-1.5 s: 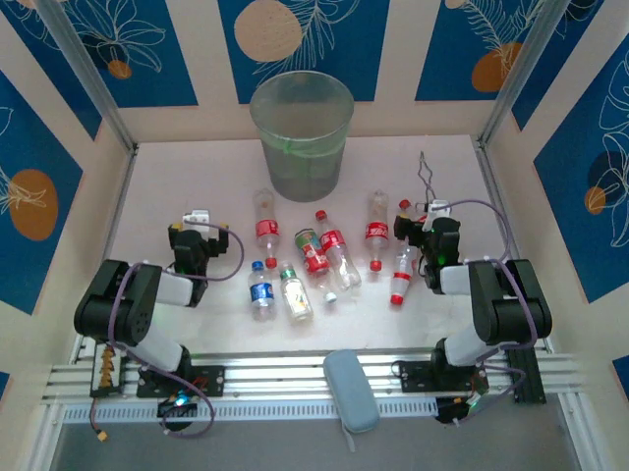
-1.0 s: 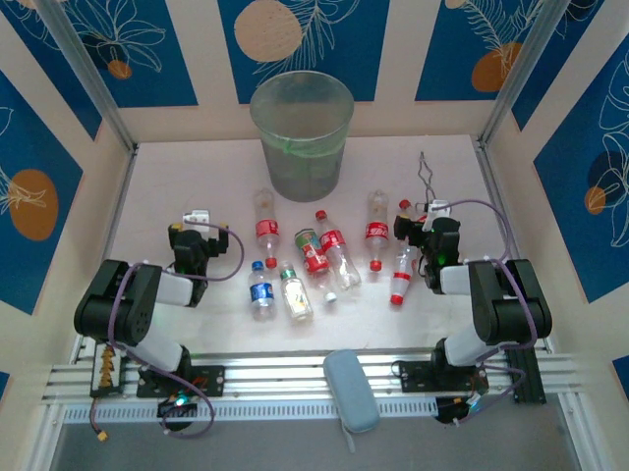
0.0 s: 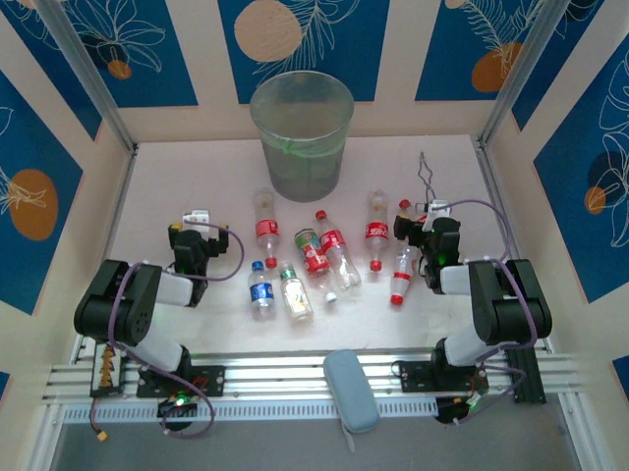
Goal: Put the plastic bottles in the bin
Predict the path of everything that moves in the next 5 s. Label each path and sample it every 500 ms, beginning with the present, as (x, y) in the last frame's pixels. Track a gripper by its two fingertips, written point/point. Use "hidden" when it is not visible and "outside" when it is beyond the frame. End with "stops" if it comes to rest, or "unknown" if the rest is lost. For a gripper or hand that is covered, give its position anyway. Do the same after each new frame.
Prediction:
white bottle with red cap: (404, 266) (404, 266) (404, 266) (404, 266) (404, 266) (403, 261) (405, 244) (398, 172) (354, 103) (337, 114) (318, 126)
robot's left gripper: (182, 225)/(217, 225) (179, 225)/(214, 224) (157, 198)/(195, 192) (173, 191)/(204, 181) (202, 183)/(225, 170) (225, 154)/(248, 142) (245, 143)/(268, 132) (252, 140)/(275, 130) (253, 139)/(277, 130) (257, 138)/(280, 129) (259, 137)/(282, 129)
robot's right gripper: (405, 217)/(437, 219) (405, 217)/(438, 219) (406, 191)/(441, 197) (394, 239)/(425, 245) (391, 254)/(417, 261) (390, 260)/(411, 265) (397, 240)/(415, 244) (388, 166)/(406, 169) (342, 97)/(359, 99) (305, 89)/(320, 89) (292, 114)/(313, 113)

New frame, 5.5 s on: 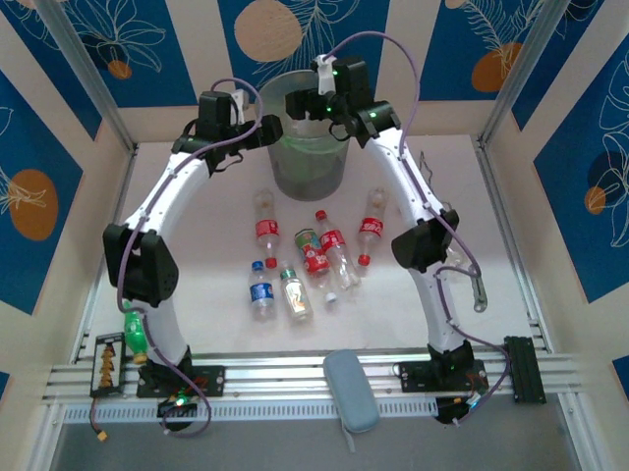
green bottle: (137, 330) (137, 327) (139, 327) (140, 329) (153, 330) (184, 332) (190, 332) (186, 330) stops
robot's left gripper: (249, 136)/(278, 128) (170, 176)/(213, 171) (129, 285)/(169, 266) (126, 321)/(152, 290) (129, 322)/(151, 290) (155, 321)/(179, 291) (173, 290)/(203, 267) (145, 269)/(167, 240) (122, 269)/(138, 236) stops
robot's right gripper: (291, 101)/(318, 96) (326, 83)/(359, 79) (355, 120)/(384, 124) (371, 119)/(399, 125) (381, 121)/(408, 128) (380, 131)/(408, 139) (347, 156)/(372, 154) (283, 271)/(292, 245) (239, 323)/(229, 293) (208, 336)/(194, 305) (203, 342)/(189, 311)

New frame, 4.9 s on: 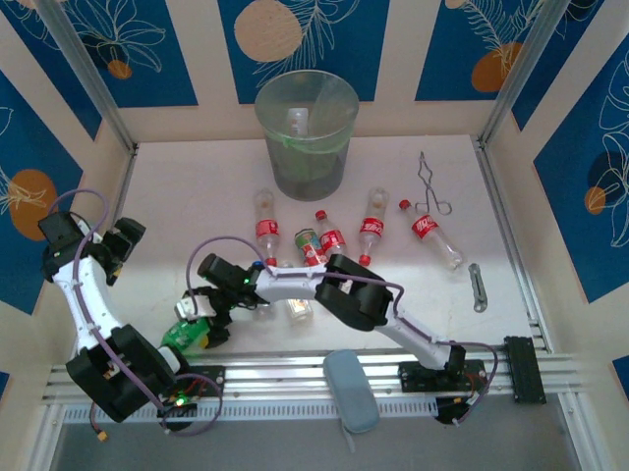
green bottle: (185, 333) (184, 331) (187, 310) (228, 228) (268, 146) (306, 70) (305, 92) (303, 134) (309, 167) stops
robot's left gripper: (121, 265)/(140, 234) (121, 264)/(140, 233) (119, 257)/(138, 225) (96, 208)/(116, 177) (159, 174)/(183, 151) (219, 139)/(246, 121) (255, 131)/(281, 115) (260, 136)/(286, 120) stops
robot's right gripper: (202, 342)/(188, 311) (200, 336)/(190, 314) (205, 313)/(200, 292) (216, 256)/(216, 233) (261, 175)/(272, 153) (312, 96)/(331, 80) (312, 118)/(330, 106) (309, 122)/(331, 106) (314, 111)/(339, 96) (407, 138)/(443, 133) (422, 195)/(454, 194)

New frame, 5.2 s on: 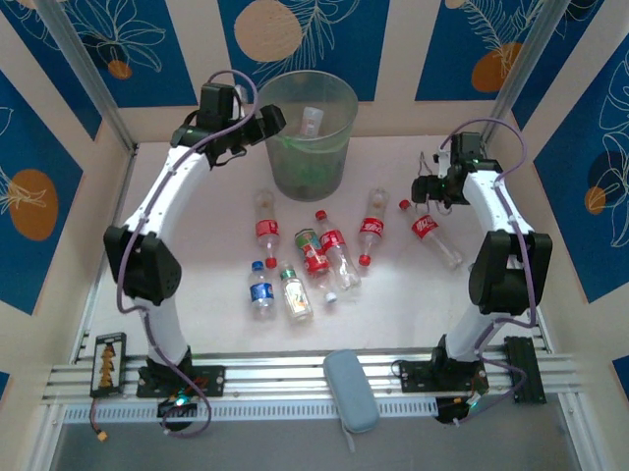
clear cola bottle with red label: (432, 235) (432, 235) (432, 235) (432, 235) (432, 235) (432, 235) (432, 235) (432, 235) (433, 230) (434, 221) (399, 136)
robot's left gripper: (253, 138)/(281, 122) (273, 148)/(288, 136) (287, 149)/(297, 137) (290, 145)/(298, 135) (280, 147)/(293, 132) (284, 140)/(296, 127) (284, 142)/(294, 132) stops
robot's right gripper: (420, 197)/(451, 197) (418, 199)/(449, 199) (416, 203)/(446, 204) (417, 204)/(447, 205) (417, 204)/(447, 205) (417, 204)/(447, 205) (416, 205)/(447, 206) (413, 211)/(442, 212) (408, 225)/(431, 226) (417, 204)/(436, 205) (383, 119)/(402, 115)

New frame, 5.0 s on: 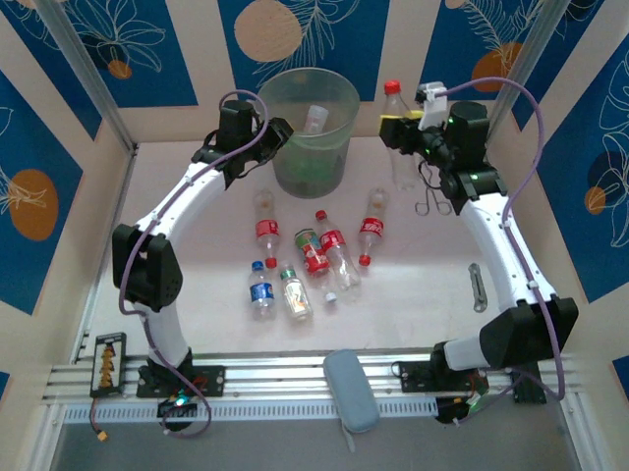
clear cola bottle with red label: (399, 136) (342, 82) (313, 80) (307, 107) (305, 126) stops
clear cola bottle with red label: (372, 225) (372, 225) (372, 225) (372, 225) (372, 225) (372, 225) (372, 225) (374, 225) (376, 226) (381, 194) (388, 140)
robot's right gripper: (384, 120)/(403, 116) (320, 66)/(337, 54) (294, 85)/(309, 75) (290, 104)/(308, 93) (284, 97)/(307, 80) (345, 93)/(373, 84) (376, 183)/(400, 184) (365, 214)/(394, 217) (365, 218)/(387, 221) (373, 207)/(391, 210) (377, 133)/(395, 131)

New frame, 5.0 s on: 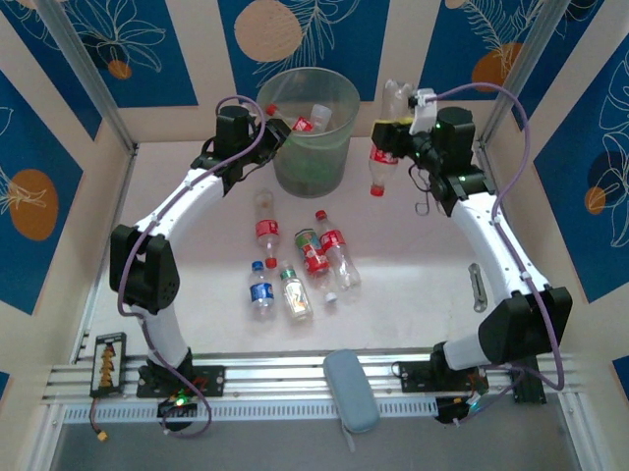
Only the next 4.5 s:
clear cola bottle with red label: (388, 136) (354, 62) (329, 80) (311, 136) (309, 143) stops
robot's right gripper: (376, 125)/(394, 123) (340, 50)/(359, 40) (316, 72)/(332, 64) (303, 92)/(323, 82) (297, 101)/(321, 88) (329, 99)/(356, 88) (342, 201)/(365, 198) (332, 234)/(353, 232) (328, 244)/(349, 242) (339, 226)/(357, 225)

